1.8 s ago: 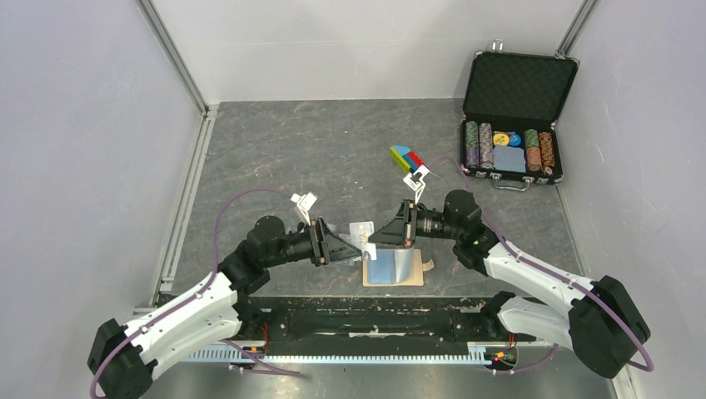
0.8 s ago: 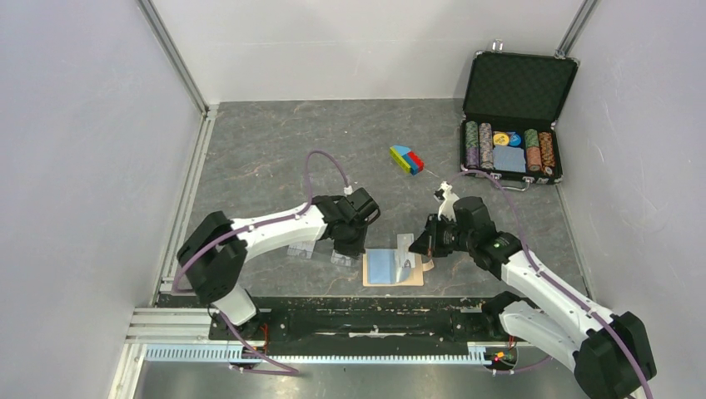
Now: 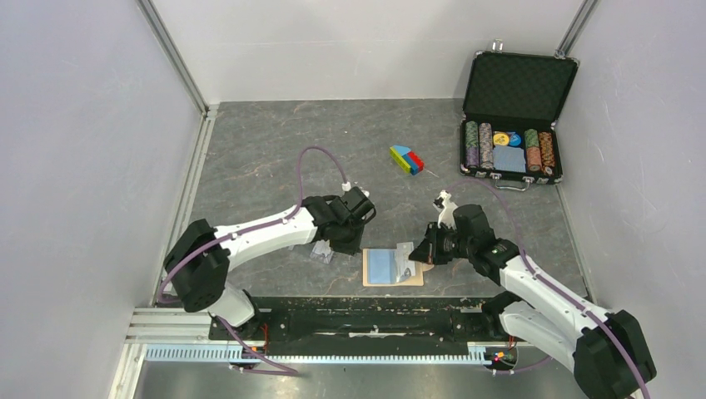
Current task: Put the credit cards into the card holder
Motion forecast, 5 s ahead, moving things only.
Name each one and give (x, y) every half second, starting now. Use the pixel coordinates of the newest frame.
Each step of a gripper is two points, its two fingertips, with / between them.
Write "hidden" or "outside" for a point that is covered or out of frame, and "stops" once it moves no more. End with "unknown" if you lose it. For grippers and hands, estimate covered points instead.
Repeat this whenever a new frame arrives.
silver credit card: (406, 259) (404, 262) (402, 266) (402, 267) (401, 266) (401, 266) (403, 267) (400, 269) (396, 272) stops
robot's left gripper: (356, 253)/(356, 253) (359, 268)/(359, 268) (361, 272)/(361, 272) (362, 272)/(362, 272) (362, 272)/(362, 272) (362, 272)/(362, 272) (362, 272)/(362, 272) (362, 272)/(362, 272) (363, 272)/(363, 272) (367, 274)/(367, 274) (370, 275)/(370, 275)
robot's right gripper: (410, 256)/(410, 256) (406, 261)/(406, 261) (404, 265)/(404, 265) (401, 265)/(401, 265) (401, 262)/(401, 262) (402, 259)/(402, 259) (403, 263)/(403, 263) (399, 265)/(399, 265) (390, 266)/(390, 266) (391, 267)/(397, 268) (397, 268)/(397, 268)

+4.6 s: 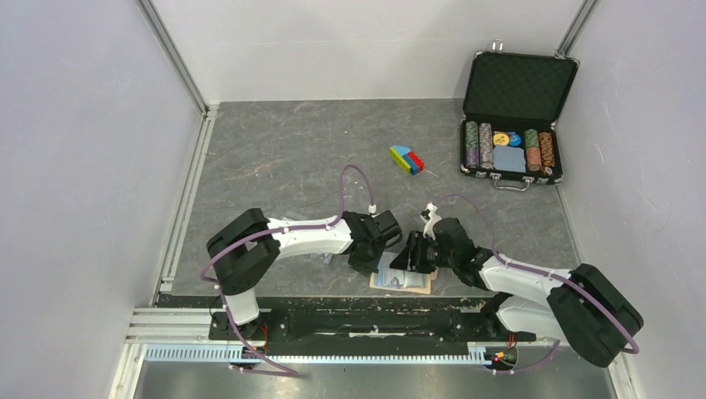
robot's left gripper: (368, 274)/(368, 274) (370, 275)/(370, 275) (369, 274)/(369, 274) (373, 268)/(377, 269) (386, 279)/(394, 279) (390, 279)/(399, 279) (391, 278)/(400, 277) (394, 271)/(399, 270) (397, 271)/(403, 271) (404, 270)/(404, 270) (391, 264)/(391, 264)
robot's right gripper: (391, 265)/(399, 266) (393, 269)/(393, 269) (388, 269)/(395, 269) (396, 267)/(410, 266) (408, 267)/(408, 267) (411, 271)/(411, 271) (411, 271)/(411, 271) (410, 271)/(410, 271) (410, 271)/(410, 271) (409, 272)/(409, 272) (405, 260)/(405, 260)

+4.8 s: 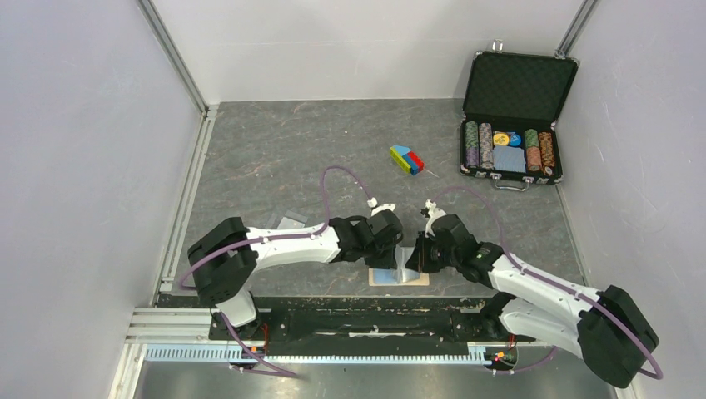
silver credit card: hidden (323, 249) (323, 249) (323, 249) (324, 247) (325, 246) (327, 246) (335, 250) (343, 255) stops
clear plastic card stand: (304, 240) (304, 240) (304, 240) (304, 240) (304, 240) (304, 240) (306, 241) (314, 245) (321, 250) stops
robot's left gripper: (396, 266)/(396, 266) (388, 263)/(388, 263) (396, 268)/(412, 273) (399, 271)/(418, 276) (338, 232)/(353, 226) (301, 236)/(317, 233) (309, 243)/(321, 241) (328, 250)/(331, 249) (323, 254)/(332, 252) (336, 255)/(338, 255) (337, 254)/(338, 254)
robot's right gripper: (406, 265)/(406, 265) (408, 262)/(408, 262) (416, 255)/(416, 255) (418, 255)/(418, 255) (393, 255)/(393, 255) (369, 258)/(369, 258) (362, 259)/(362, 259) (347, 254)/(355, 253) (349, 250)/(354, 250) (355, 255)/(358, 255) (358, 258)/(360, 258)

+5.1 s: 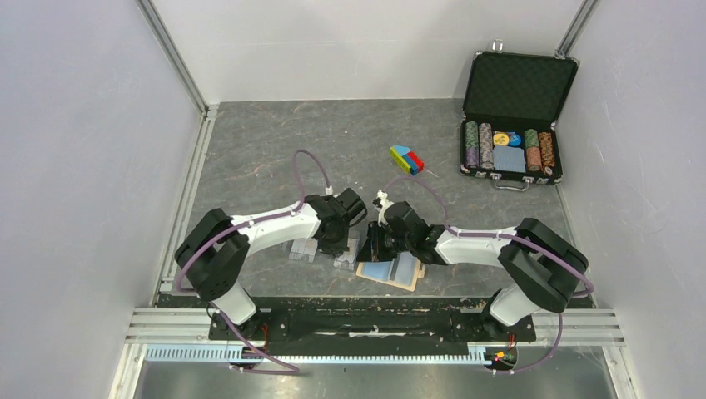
silver credit card: (346, 255) (346, 255) (347, 255) (349, 255) (350, 255) (351, 255) (352, 256) (352, 255) (355, 250) (360, 238) (369, 236)
robot's left gripper: (337, 254)/(337, 254) (340, 254)/(344, 254) (333, 253)/(340, 254) (340, 254)/(340, 254) (342, 254)/(342, 254) (347, 251)/(350, 251) (360, 249)/(361, 249) (358, 256)/(358, 256) (349, 239)/(349, 239) (357, 244)/(357, 244) (370, 243)/(370, 243)
robot's right gripper: (358, 258)/(360, 258) (359, 259)/(361, 259) (359, 259)/(361, 259) (360, 260)/(362, 260) (361, 262)/(363, 262) (361, 262)/(363, 262) (363, 264)/(365, 264) (363, 264)/(365, 264) (360, 246)/(372, 244) (376, 233)/(385, 231) (370, 236)/(370, 235)

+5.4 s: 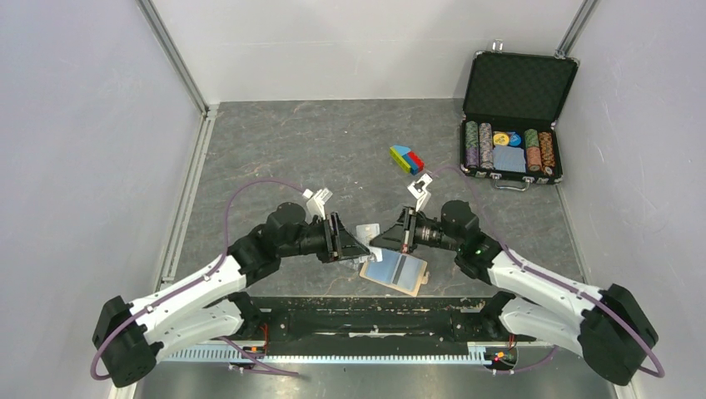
tan card holder with blue sleeves: (394, 270) (394, 270) (394, 270) (394, 270) (394, 270) (396, 270) (394, 270) (406, 270) (419, 270) stops
silver credit card: (408, 273) (408, 273) (408, 273) (408, 273) (408, 273) (408, 273) (408, 273) (420, 270) (431, 267) (431, 267) hidden
silver credit card: (370, 242) (394, 257) (408, 268) (407, 267) (407, 260) (411, 256) (416, 261) (423, 258) stops
clear plastic card stand: (333, 246) (333, 246) (323, 241) (311, 236) stops
robot's left gripper: (361, 253)/(369, 251) (374, 262)/(378, 262) (370, 254)/(370, 254) (349, 235)/(350, 235) (358, 265)/(358, 265) (371, 278)/(371, 278) (354, 263)/(355, 263) (370, 275)/(371, 275) (386, 287)/(389, 286) stops
robot's right gripper: (371, 241)/(371, 241) (399, 257)/(399, 257) (409, 266)/(409, 266) (409, 267)/(409, 267) (404, 257)/(404, 257) (411, 253)/(411, 253) (416, 259)/(416, 259) (422, 256)/(422, 256) stops

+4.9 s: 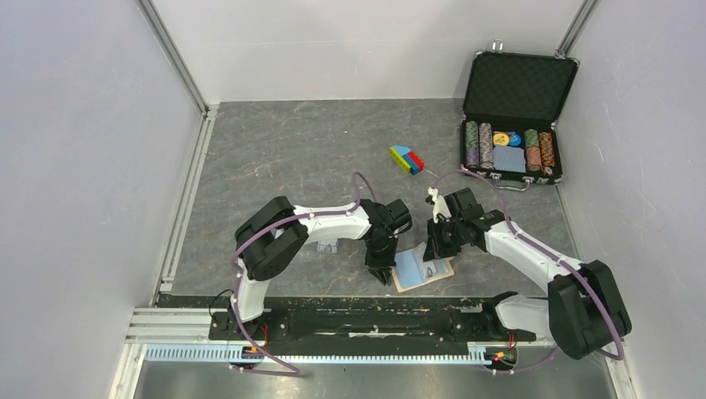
robot's left gripper: (386, 283)/(389, 283) (387, 282)/(389, 282) (386, 281)/(387, 281) (386, 280)/(388, 280) (380, 264)/(392, 265) (387, 266)/(391, 266) (389, 267)/(390, 267) stops

